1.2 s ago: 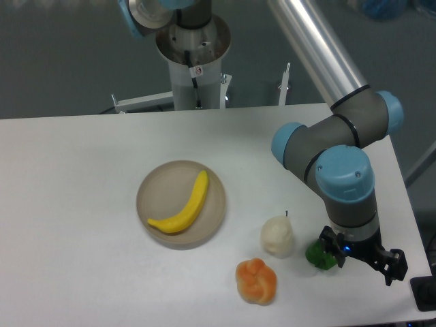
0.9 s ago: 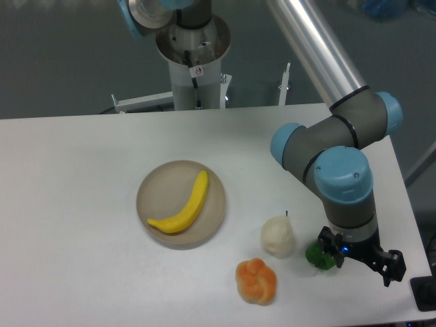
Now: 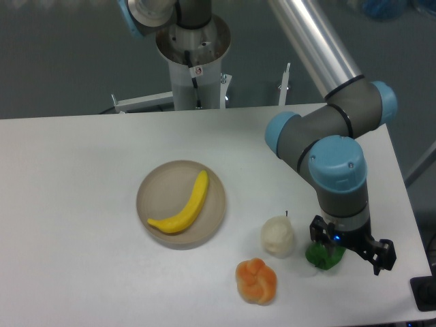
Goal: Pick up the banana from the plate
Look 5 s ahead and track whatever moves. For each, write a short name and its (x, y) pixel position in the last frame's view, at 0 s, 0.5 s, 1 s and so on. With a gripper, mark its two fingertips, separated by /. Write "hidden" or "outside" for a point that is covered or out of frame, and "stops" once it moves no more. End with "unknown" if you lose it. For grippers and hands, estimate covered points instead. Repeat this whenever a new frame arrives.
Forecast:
yellow banana: (185, 209) (185, 209) (185, 209) (185, 209) (185, 209) (185, 209) (185, 209) (184, 209) (183, 208) (197, 209) (242, 205)
gripper: (377, 270)/(333, 253) (357, 254)/(315, 236) (301, 224)/(261, 210) (256, 211)/(220, 196) (223, 210)/(190, 197) (210, 207)/(179, 193) (206, 210)/(175, 196) (198, 209)/(183, 201) (196, 208)/(185, 203) (209, 210)/(197, 206) (262, 205)/(249, 201)

